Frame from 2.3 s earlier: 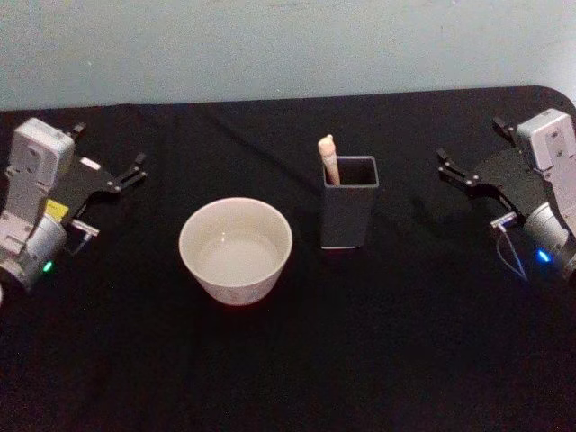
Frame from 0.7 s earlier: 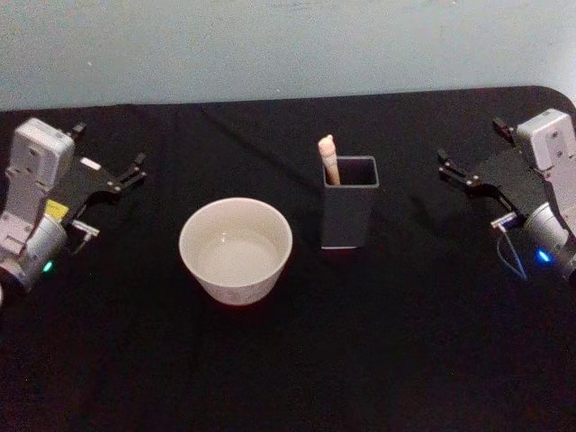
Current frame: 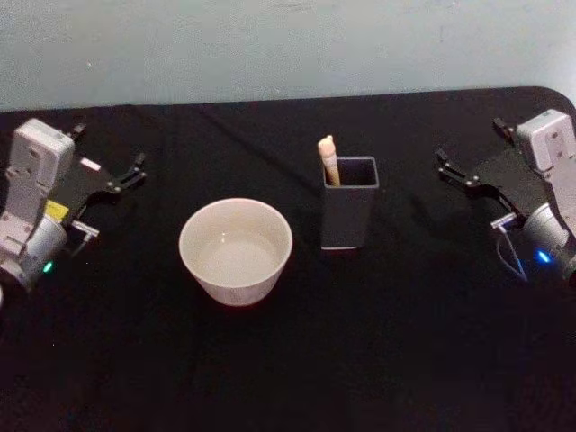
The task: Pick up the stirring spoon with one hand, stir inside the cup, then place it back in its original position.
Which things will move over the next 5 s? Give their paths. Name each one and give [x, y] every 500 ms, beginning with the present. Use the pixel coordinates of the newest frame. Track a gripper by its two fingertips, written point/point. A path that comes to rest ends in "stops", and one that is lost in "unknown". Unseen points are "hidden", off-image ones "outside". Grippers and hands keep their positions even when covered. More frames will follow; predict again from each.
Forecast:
metal spoon with cream handle: [336, 184] [336, 184] [336, 184] [336, 184] [336, 184] [336, 184] [336, 184] [338, 180] [343, 161] [349, 132] [354, 104]
robot's right gripper: [443, 152]/[496, 122] [434, 145]/[486, 116] [392, 145]/[437, 113] [338, 166]/[378, 131] [316, 160]/[355, 126] [307, 160]/[346, 127] [307, 160]/[346, 127] [315, 152]/[338, 132] [324, 146]/[333, 139] [332, 124]/[342, 117] [348, 63]/[359, 56]

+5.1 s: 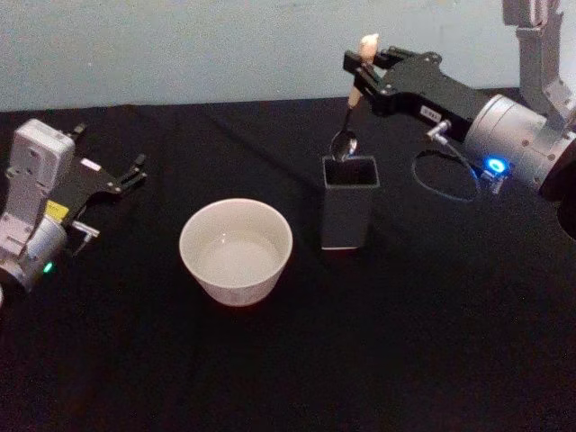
metal spoon with cream handle: [356, 98] [336, 90] [290, 107] [251, 159] [235, 191] [227, 204] [225, 203] [228, 209] [232, 211] [248, 212] [249, 239]
robot's right gripper: [351, 53]/[362, 46] [344, 30]/[356, 23] [282, 61]/[292, 52] [231, 119]/[240, 108] [218, 159]/[227, 149] [209, 175]/[218, 164] [207, 175]/[216, 164] [210, 182]/[219, 171] [215, 184]/[223, 173] [231, 184]/[239, 173] [231, 209]/[239, 197]

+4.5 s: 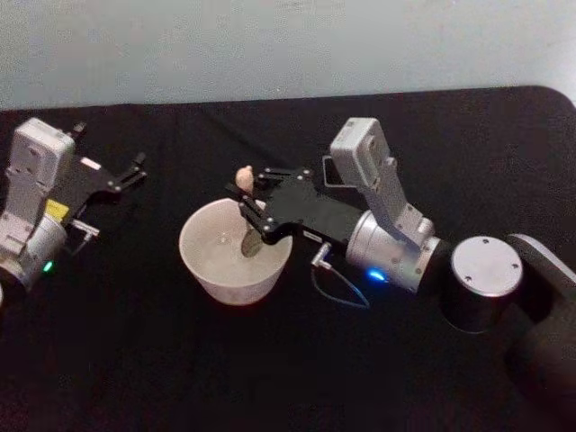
metal spoon with cream handle: [248, 212] [249, 239] [229, 246] [229, 221] [247, 208] [259, 223] [250, 236] [239, 241] [236, 219] [235, 212] [237, 227]
robot's right gripper: [231, 184]/[239, 173] [231, 209]/[239, 197] [208, 216]/[216, 204] [206, 191]/[214, 180] [234, 175]/[243, 165] [249, 193]/[258, 182] [242, 220]/[250, 208] [219, 221]/[227, 209] [210, 194]/[219, 183] [226, 176]/[235, 166] [243, 187]/[252, 176]

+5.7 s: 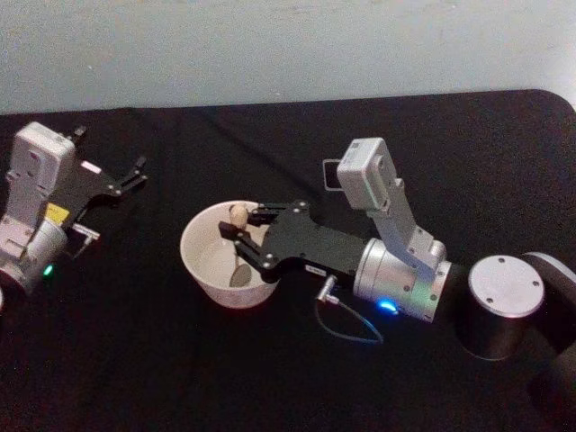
metal spoon with cream handle: [239, 247] [223, 235] [240, 212] [250, 200] [264, 149] [309, 100] [344, 104] [355, 125] [350, 160] [347, 180] [346, 192]
robot's right gripper: [223, 219]/[231, 207] [206, 205]/[215, 193] [227, 180]/[236, 170] [233, 173]/[243, 163] [249, 116]/[259, 106] [309, 57]/[321, 48] [342, 65]/[354, 56] [349, 88]/[360, 79] [341, 132]/[351, 124] [337, 156]/[347, 149] [337, 162]/[347, 154]

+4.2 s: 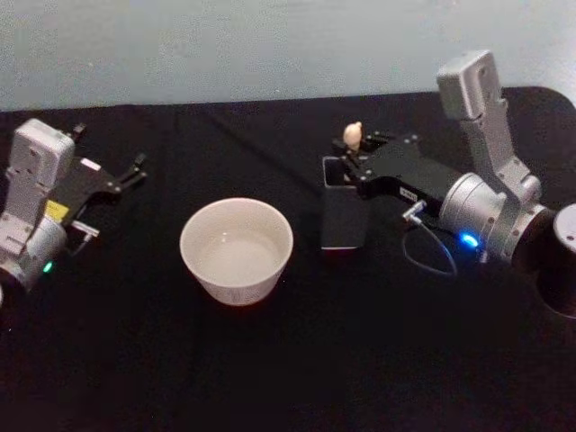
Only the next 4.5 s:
metal spoon with cream handle: [347, 173] [346, 184] [343, 188] [337, 184] stops
robot's right gripper: [339, 142]/[349, 134] [337, 160]/[347, 153] [337, 161]/[347, 154] [326, 167]/[355, 145] [319, 174]/[364, 140] [346, 85]/[402, 61] [391, 108]/[446, 92] [386, 137]/[438, 121] [387, 136]/[438, 119] unknown

